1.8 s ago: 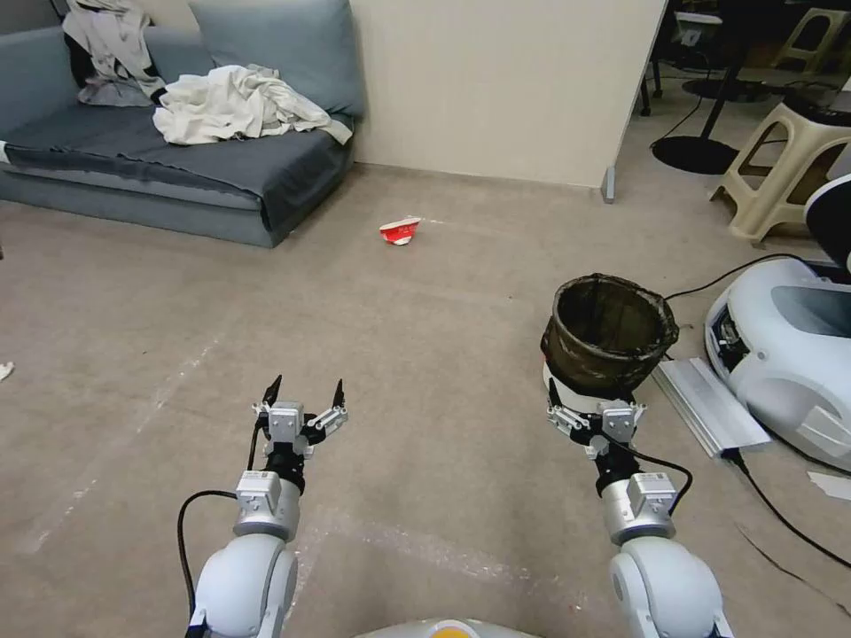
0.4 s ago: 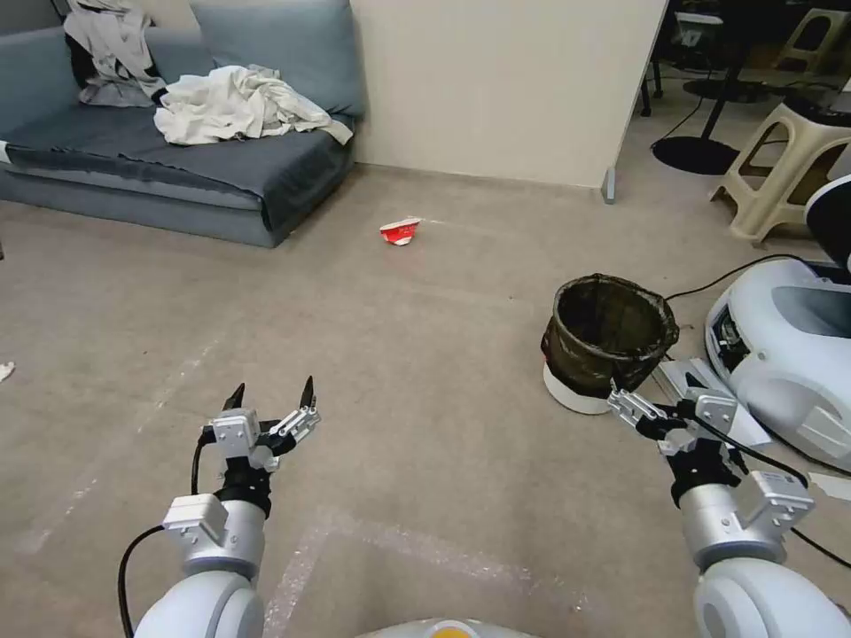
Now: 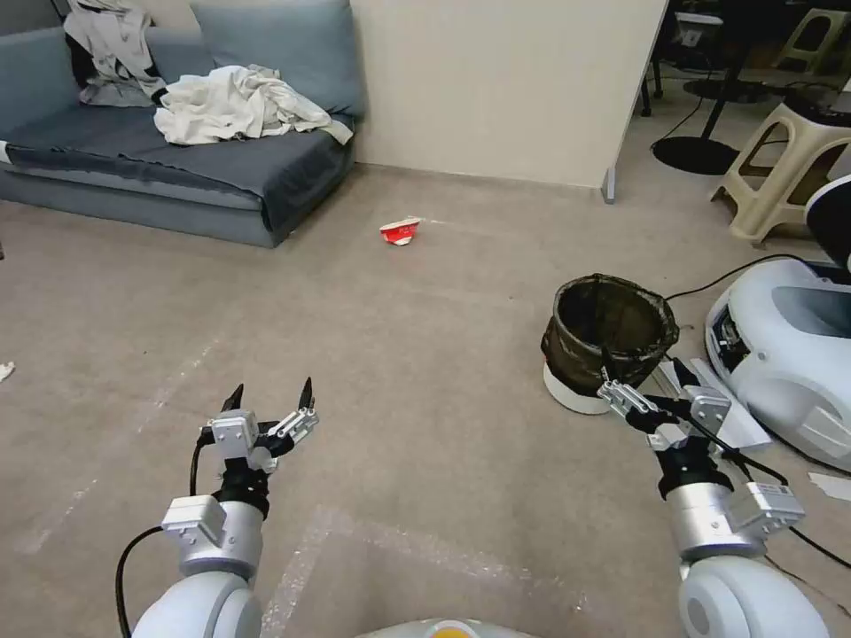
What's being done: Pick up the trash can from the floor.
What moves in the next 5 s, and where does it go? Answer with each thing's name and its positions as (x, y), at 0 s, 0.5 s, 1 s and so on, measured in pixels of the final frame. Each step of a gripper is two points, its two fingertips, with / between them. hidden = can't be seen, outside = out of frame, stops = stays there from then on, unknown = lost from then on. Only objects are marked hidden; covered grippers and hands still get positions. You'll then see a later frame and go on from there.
white trash can with black liner: (606, 343) (593, 339) (539, 327) (510, 323) (482, 320) (475, 322) (480, 348) (486, 379) (491, 408) (493, 420) (493, 420)
robot's left gripper: (245, 386)/(313, 378) (249, 388)/(316, 381) (250, 388)/(317, 382) (250, 389)/(317, 382) (250, 388)/(317, 380) (252, 388)/(319, 381) (253, 389)/(319, 381) (254, 390)/(320, 382) (254, 390)/(320, 383) (269, 384)/(332, 378) (333, 373)/(385, 374)

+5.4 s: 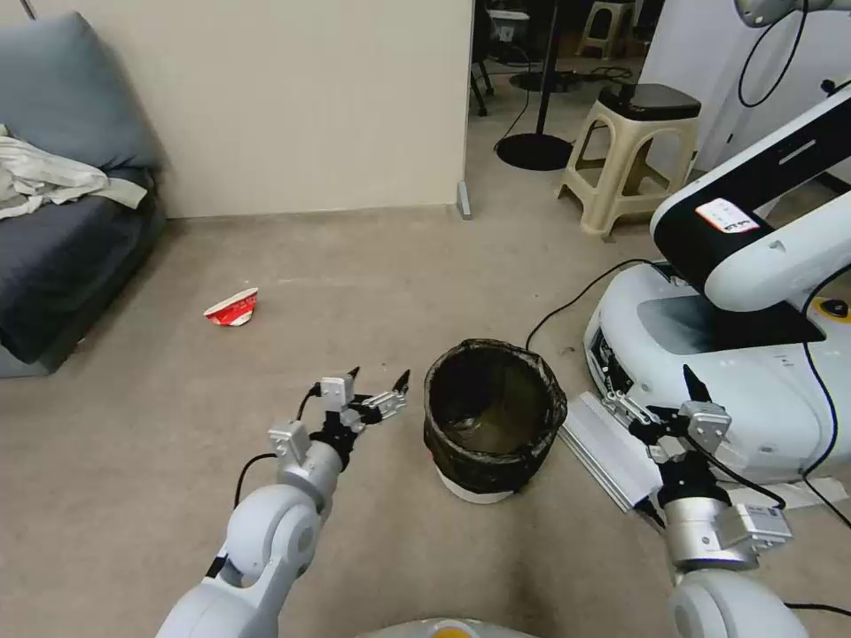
robot's left gripper: (367, 371)/(416, 373) (398, 379)/(446, 380) (404, 382)/(453, 380) (404, 388)/(454, 388) (408, 394)/(458, 394) (417, 391)/(465, 393) (415, 393)/(454, 394) (422, 401)/(433, 401) (419, 405)/(421, 405) (418, 401)/(421, 401) (424, 391)/(424, 391)

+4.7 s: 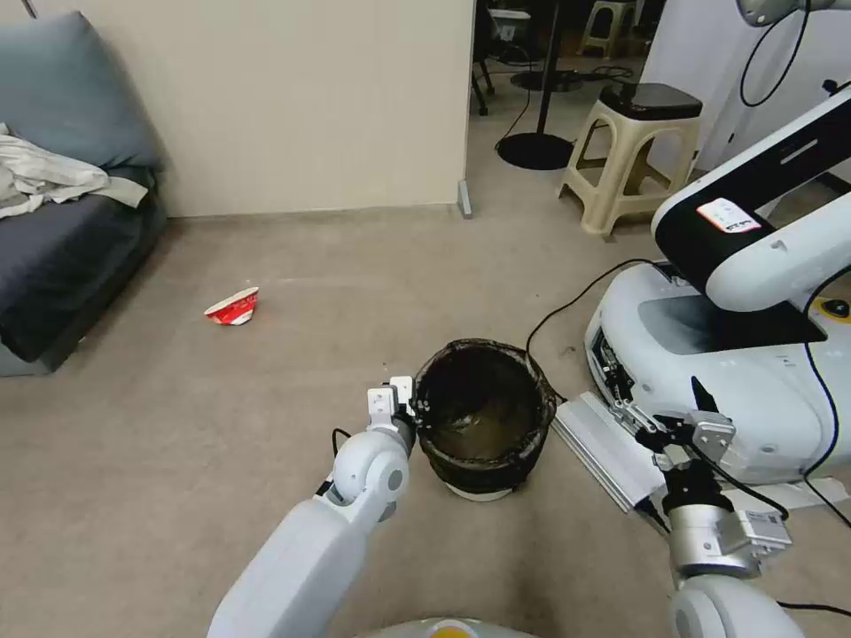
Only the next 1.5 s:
white trash can with black liner: (484, 417) (488, 408) (482, 394) (471, 385)
robot's left gripper: (422, 399)/(423, 399) (425, 385)/(425, 385) (422, 374)/(422, 374) (404, 369)/(405, 369)

